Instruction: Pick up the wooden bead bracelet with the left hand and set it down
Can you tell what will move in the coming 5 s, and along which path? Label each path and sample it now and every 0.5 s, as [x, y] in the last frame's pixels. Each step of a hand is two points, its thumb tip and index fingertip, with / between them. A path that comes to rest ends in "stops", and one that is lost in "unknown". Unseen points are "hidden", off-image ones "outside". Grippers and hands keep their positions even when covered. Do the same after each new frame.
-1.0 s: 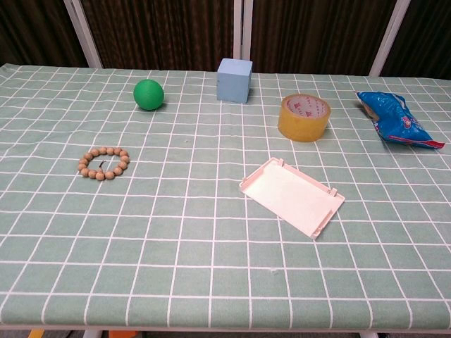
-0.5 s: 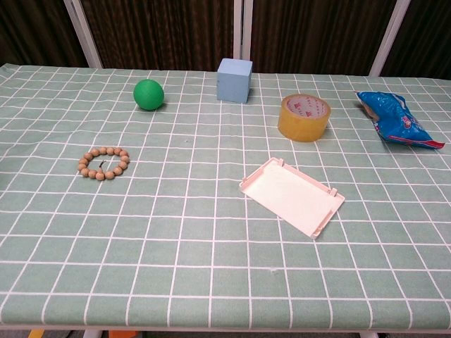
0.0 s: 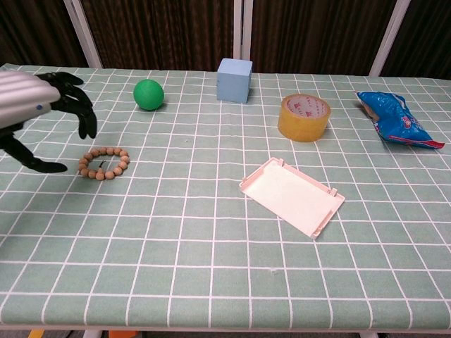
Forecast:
wooden bead bracelet: [104, 163] [104, 163] [104, 164] [105, 160] [107, 154] [87, 111] [83, 89] [86, 85] [89, 102] [91, 113] [87, 114]
left robot hand: [67, 168]/[83, 138] [95, 191]/[101, 168] [97, 184]/[96, 172] [97, 171]/[93, 161] [102, 149]/[95, 142] [78, 81]/[83, 85] [62, 47]/[82, 63] [53, 45]/[81, 60] [61, 59]/[91, 80] [78, 75]/[93, 93] [84, 84]/[89, 94]

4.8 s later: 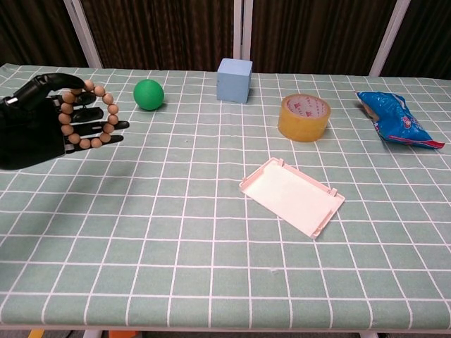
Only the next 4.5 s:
wooden bead bracelet: [88, 114] [85, 113] [84, 113] [85, 112] [91, 111] [92, 104] [95, 102] [101, 106] [105, 106] [111, 193]
left robot hand: [85, 85]/[90, 95] [81, 82]/[86, 94] [76, 82]/[85, 94] [74, 82]/[88, 91] [73, 91]/[95, 88] [69, 93]/[107, 82] [72, 82]/[117, 82] [95, 105]/[128, 88] [89, 115]/[123, 94] [64, 132]/[82, 111]

